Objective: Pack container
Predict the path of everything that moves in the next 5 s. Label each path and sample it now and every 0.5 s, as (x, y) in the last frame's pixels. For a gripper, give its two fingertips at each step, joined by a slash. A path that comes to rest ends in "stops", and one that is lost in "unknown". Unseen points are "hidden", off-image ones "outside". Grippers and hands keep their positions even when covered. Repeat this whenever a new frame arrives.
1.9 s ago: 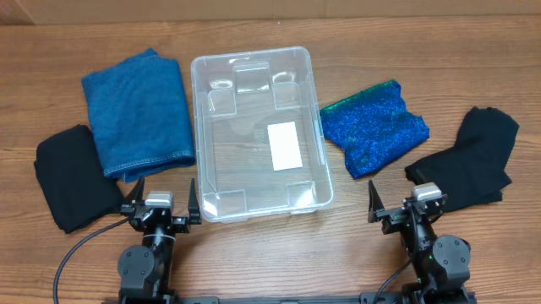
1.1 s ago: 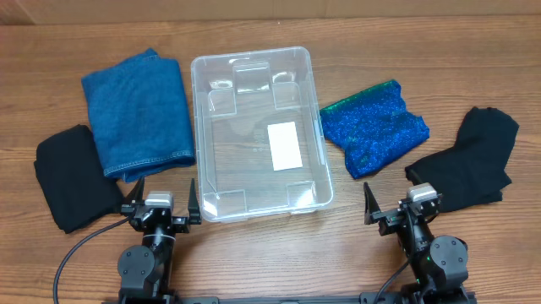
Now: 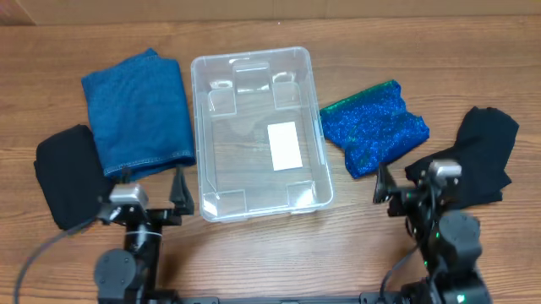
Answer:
blue sequined cloth: (373, 128) (373, 128) (373, 128) (324, 123) (275, 118) (245, 115) (255, 119) stops
folded black cloth: (456, 177) (456, 177) (456, 177) (456, 177) (456, 177) (456, 177) (456, 177) (456, 177) (456, 177) (456, 177) (409, 115)
robot's left gripper: (131, 168)/(180, 166) (134, 137)/(184, 131) (144, 148)/(190, 142) (144, 148)/(190, 142) (141, 154)/(188, 146) (135, 158)/(181, 148) stops
robot's right gripper: (380, 162)/(424, 161) (388, 118)/(423, 138) (377, 142)/(404, 168) (385, 145)/(386, 146) (305, 77)/(307, 77) (248, 114)/(273, 98) (376, 115)/(381, 116) (325, 174)/(337, 174) (487, 174)/(501, 218) (464, 184)/(470, 215) (441, 134)/(441, 134)

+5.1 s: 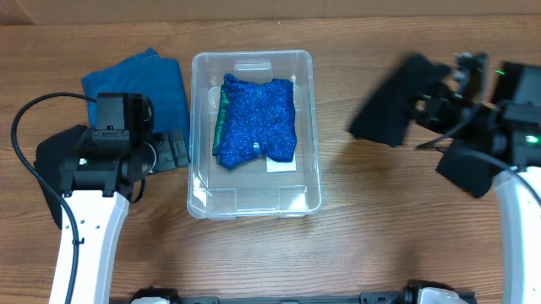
clear plastic bin: (254, 134) (254, 134) (254, 134) (254, 134) (254, 134) (254, 134) (254, 134) (254, 134) (254, 134) (274, 130) (287, 129)
blue sequined cloth: (255, 120) (255, 120) (255, 120) (255, 120) (255, 120) (255, 120) (255, 120) (255, 120) (255, 120) (277, 115) (290, 113)
folded black cloth: (397, 100) (269, 176) (260, 174) (260, 174) (260, 174) (260, 174) (260, 174) (260, 174) (260, 174) (275, 172) (287, 171)
folded black cloth: (478, 152) (478, 152) (478, 152) (478, 152) (478, 152) (433, 93) (270, 142) (258, 171) (259, 173) (275, 170) (287, 169)
robot's left gripper: (134, 156)/(181, 146) (134, 156)/(181, 146) (134, 156)/(181, 146) (134, 157)/(181, 147) (134, 157)/(181, 147) (134, 157)/(181, 147) (100, 172)/(147, 151) (64, 172)/(110, 142) stops
robot's right gripper: (404, 102)/(405, 102) (275, 189)/(275, 188) (270, 167)/(285, 130) (497, 89)/(534, 120) (483, 140)/(504, 168) (452, 106)/(453, 107) (280, 136)/(280, 135) (255, 188)/(266, 162) (298, 113)/(298, 113) (337, 102)/(338, 102) (328, 153)/(329, 153)

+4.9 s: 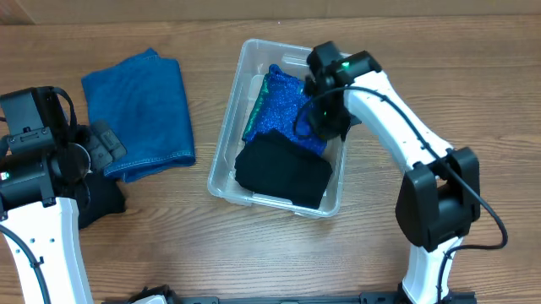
clear plastic bin: (283, 128) (304, 131) (313, 132) stops
blue sequined cloth: (287, 112) (299, 117) (304, 118) stops
folded black cloth: (282, 171) (306, 172) (316, 173) stops
folded black cloth: (282, 169) (306, 171) (315, 172) stops
folded black cloth: (78, 178) (78, 178) (78, 178) (78, 178) (78, 177) (100, 148) (277, 76) (301, 89) (297, 99) (295, 107) (295, 112)
robot's left gripper: (64, 172)/(110, 142) (64, 172)/(111, 142) (64, 172)/(111, 142) outside/(21, 180) (54, 194)/(76, 165) (47, 132)/(48, 131) (272, 62)/(275, 63) (301, 77)/(303, 76) (281, 100)/(295, 91) (281, 83)/(306, 79) (296, 70)/(296, 70)
robot's right gripper: (328, 138)/(328, 138) (345, 161)/(347, 160) (340, 137)/(342, 136) (398, 84)/(445, 96) (397, 88)/(443, 100) (398, 92)/(444, 104) (405, 92)/(451, 106) stops

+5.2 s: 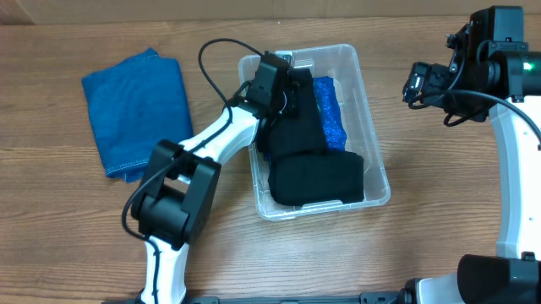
folded blue jeans: (139, 116) (139, 116) (139, 116) (139, 116) (149, 113) (153, 101) (235, 101) (314, 112) (319, 120) (313, 123) (308, 126)
robot's left gripper: (292, 89)/(295, 89) (260, 59)/(300, 64) (149, 114)/(188, 96) (88, 131)/(122, 102) (98, 136)/(116, 112) (147, 117)/(148, 116) (247, 76)/(249, 77) (322, 107)/(324, 108) (307, 115)/(332, 118) (276, 67)/(276, 67) (291, 119)/(291, 119)
robot's right gripper: (405, 91)/(451, 106) (413, 105)/(443, 115) (376, 172)/(382, 174) (393, 135)/(429, 155) (395, 139)/(431, 160) stops

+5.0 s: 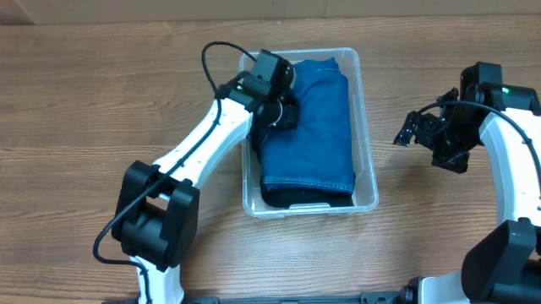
folded blue jeans: (308, 127) (303, 125) (300, 125) stops
robot's left gripper: (290, 119)/(290, 119) (267, 120)/(267, 120) (271, 78)/(271, 78) (268, 98)/(269, 98) (249, 87)/(271, 87) (137, 81)/(182, 68) (105, 119)/(161, 106) (104, 225)/(158, 211) stops
robot's right gripper: (395, 142)/(432, 163) (395, 142)/(432, 163) (395, 142)/(432, 163) (395, 142)/(432, 163) (397, 133)/(435, 154) (388, 76)/(429, 84) (413, 128)/(464, 132) (398, 184)/(445, 189) (392, 191)/(439, 185) (376, 175)/(418, 166) (375, 176)/(417, 167)

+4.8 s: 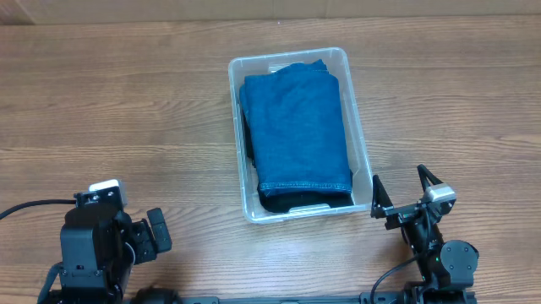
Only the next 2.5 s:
robot's left gripper: (104, 225)/(158, 212) (104, 226)/(158, 212) (106, 228)/(159, 214) (142, 176)/(190, 179) (147, 177)/(194, 180) (147, 176)/(194, 180)

